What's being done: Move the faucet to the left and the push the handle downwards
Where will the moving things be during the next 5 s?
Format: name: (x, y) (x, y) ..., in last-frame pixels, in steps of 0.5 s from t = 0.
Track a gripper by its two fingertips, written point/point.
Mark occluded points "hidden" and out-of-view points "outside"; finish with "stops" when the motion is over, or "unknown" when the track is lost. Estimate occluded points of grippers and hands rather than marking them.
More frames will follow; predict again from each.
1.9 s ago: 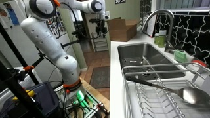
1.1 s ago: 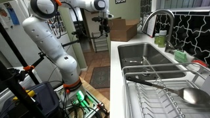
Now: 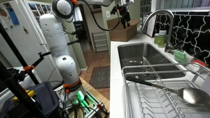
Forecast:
gripper: (129, 26)/(125, 28) (134, 23)/(131, 26) (142, 22)/(139, 25) (146, 23)/(143, 25) (147, 24)/(144, 26) (148, 25)/(144, 26) (147, 24)/(143, 25) (146, 24)/(141, 25) stops

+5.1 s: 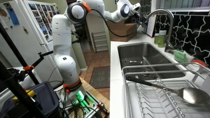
gripper: (146, 24)/(140, 24) (145, 23)/(139, 25) (153, 23)/(148, 25) (157, 26)/(151, 28) (169, 37)/(162, 37) (173, 39)/(166, 39) (175, 42)/(167, 41) (177, 42)/(169, 42) (181, 42)/(172, 43) (174, 42)/(166, 42) (161, 34)/(153, 33)

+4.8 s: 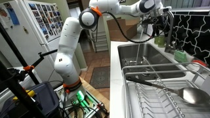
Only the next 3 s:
gripper: (167, 37)/(159, 36) (153, 33)/(144, 32) (143, 34)/(136, 33) (140, 29)/(134, 29) (143, 28)/(137, 29) (143, 28)/(137, 29) (146, 23)/(140, 23)

